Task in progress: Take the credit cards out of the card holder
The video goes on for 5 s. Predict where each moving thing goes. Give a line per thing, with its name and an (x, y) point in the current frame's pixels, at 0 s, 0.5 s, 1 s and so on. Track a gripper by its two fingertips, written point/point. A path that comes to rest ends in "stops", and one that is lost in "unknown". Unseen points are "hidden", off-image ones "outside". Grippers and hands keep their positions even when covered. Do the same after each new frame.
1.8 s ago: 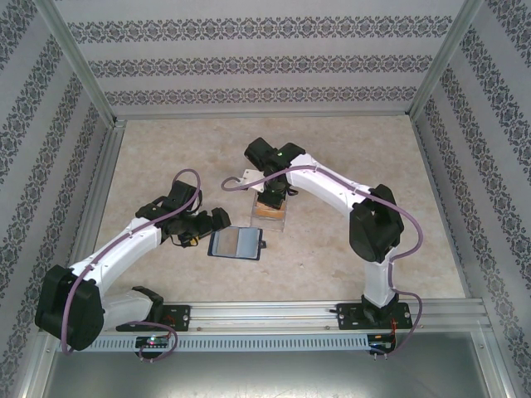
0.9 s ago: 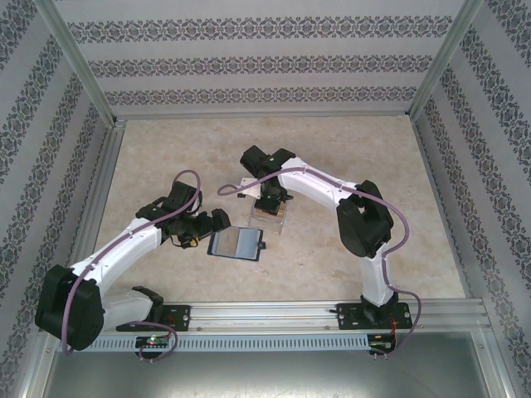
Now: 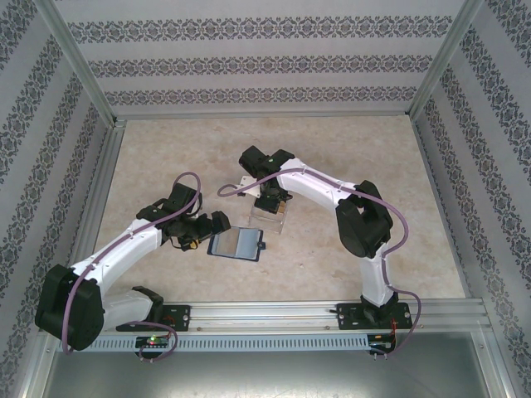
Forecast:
dark blue card holder: (236, 243) (236, 243) (236, 243) (236, 243) (236, 243) (236, 243) (236, 243) (238, 244) (242, 244) (252, 247) (252, 247)
gold credit card: (227, 241) (227, 241) (227, 241) (227, 241) (227, 241) (227, 241) (229, 242) (231, 242) (235, 243) (244, 245) (245, 245)
robot's left gripper: (201, 240)/(226, 229) (201, 240)/(226, 229) (201, 241)/(226, 229) (202, 242)/(227, 230) (206, 244)/(228, 233) (214, 242)/(229, 235) (218, 243)/(232, 237) (222, 243)/(235, 236) (225, 242)/(239, 234) (225, 241)/(239, 233) (228, 238)/(242, 231)
robot's right gripper: (270, 204)/(270, 204) (269, 204)/(270, 201) (271, 202)/(273, 198) (273, 196)/(275, 192) (275, 210)/(279, 207) (251, 239)/(253, 238) (251, 246)/(252, 246) (249, 246)/(249, 245) (249, 246)/(251, 245) (260, 248)/(267, 247) (271, 248)/(281, 247)

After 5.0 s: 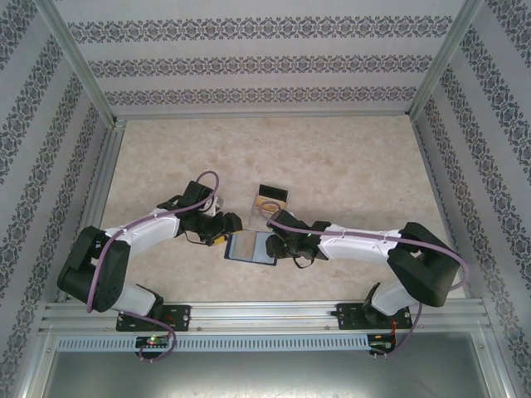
robot's left gripper: (228, 238)/(242, 231) (231, 242)/(245, 236) (231, 243)/(244, 237) (237, 243)/(251, 236) (238, 242)/(259, 232) (233, 237)/(249, 230) (233, 241)/(239, 239) stops
robot's right gripper: (271, 248)/(281, 247) (268, 248)/(276, 247) (268, 248)/(276, 247) (268, 248)/(276, 248) (267, 248)/(276, 248) (271, 235)/(277, 235) (252, 241)/(255, 242) (251, 247)/(254, 247) stops

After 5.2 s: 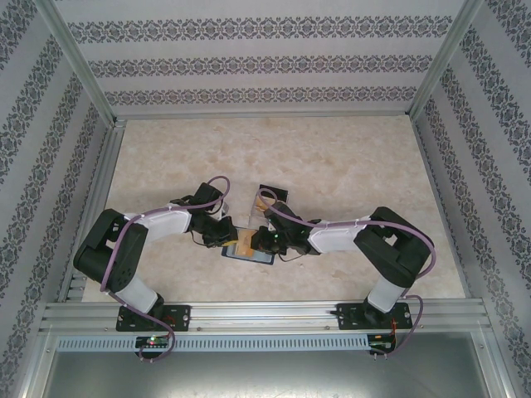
gold credit card: (246, 242) (253, 243) (259, 226) (266, 210) (269, 205) stops
robot's left gripper: (235, 242)/(237, 241) (235, 242)/(237, 241) (233, 241)/(237, 240) (215, 226)/(240, 216) (204, 225)/(229, 214) (203, 225)/(229, 215) (203, 227)/(228, 215) (203, 228)/(228, 217) (204, 230)/(229, 219) (219, 233)/(236, 225) (227, 241)/(243, 234)
robot's right gripper: (252, 246)/(254, 246) (261, 244)/(261, 244) (269, 230)/(270, 230) (271, 200)/(271, 199) (274, 202)/(274, 202) (273, 205)/(273, 205) (274, 205)/(274, 205) (274, 206)/(275, 202) (280, 198)/(283, 192) (279, 222)/(285, 220) (266, 245)/(274, 244)

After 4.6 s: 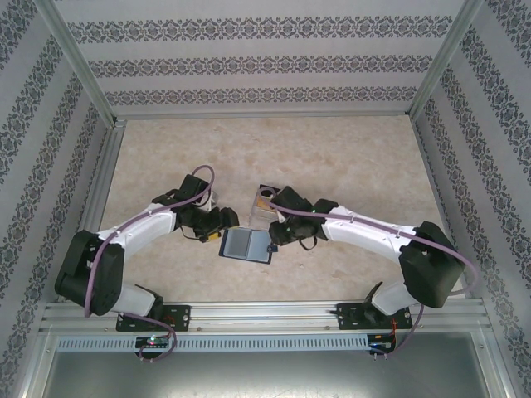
robot's left gripper: (221, 235)/(238, 226) (228, 242)/(244, 235) (231, 244)/(246, 238) (236, 244)/(255, 236) (240, 246)/(259, 239) (231, 237)/(240, 233) (232, 241)/(240, 238) (233, 245)/(240, 242) stops
robot's right gripper: (275, 235)/(281, 233) (267, 246)/(274, 245) (267, 249)/(273, 248) (266, 248)/(273, 248) (272, 243)/(280, 243) (256, 237)/(261, 237) (252, 242)/(255, 243) (252, 245)/(256, 247) (251, 244)/(254, 245) (253, 243)/(253, 243) (259, 244)/(260, 244)

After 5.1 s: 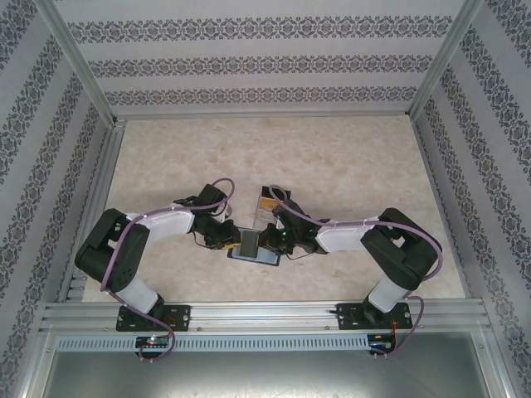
black credit card: (249, 244) (248, 243) (249, 243) (266, 244) (278, 213) (274, 195) stops
robot's left gripper: (236, 245)/(240, 244) (236, 245)/(240, 244) (236, 245)/(237, 244) (234, 245)/(236, 244) (225, 245)/(239, 240) (215, 232)/(240, 224) (211, 233)/(237, 225) (211, 233)/(236, 225) (210, 233)/(236, 225) (210, 234)/(236, 226) (220, 235)/(239, 229)
robot's right gripper: (259, 244)/(260, 244) (254, 242)/(258, 244) (257, 242)/(257, 243) (269, 243)/(270, 243) (287, 216)/(288, 216) (278, 187)/(279, 186) (275, 189)/(275, 188) (272, 191)/(272, 191) (272, 193)/(273, 190) (275, 189)/(277, 184) (279, 197)/(285, 193)

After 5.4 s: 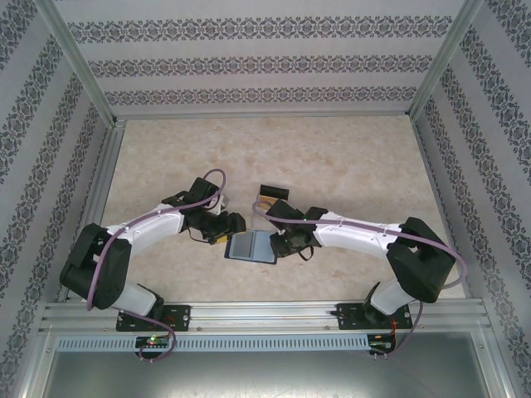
robot's left gripper: (230, 238)/(245, 232) (233, 241)/(246, 236) (231, 241)/(245, 236) (231, 243)/(244, 238) (236, 243)/(251, 238) (238, 244)/(260, 236) (237, 240)/(259, 233) (236, 238)/(241, 236) (235, 242)/(239, 240) stops
robot's right gripper: (278, 249)/(286, 246) (271, 249)/(278, 248) (269, 249)/(277, 248) (269, 249)/(276, 248) (269, 249)/(276, 248) (269, 249)/(277, 248) (277, 235)/(286, 235) (254, 239)/(258, 240) (253, 247)/(256, 248) (250, 246)/(254, 247) (255, 245)/(256, 246)

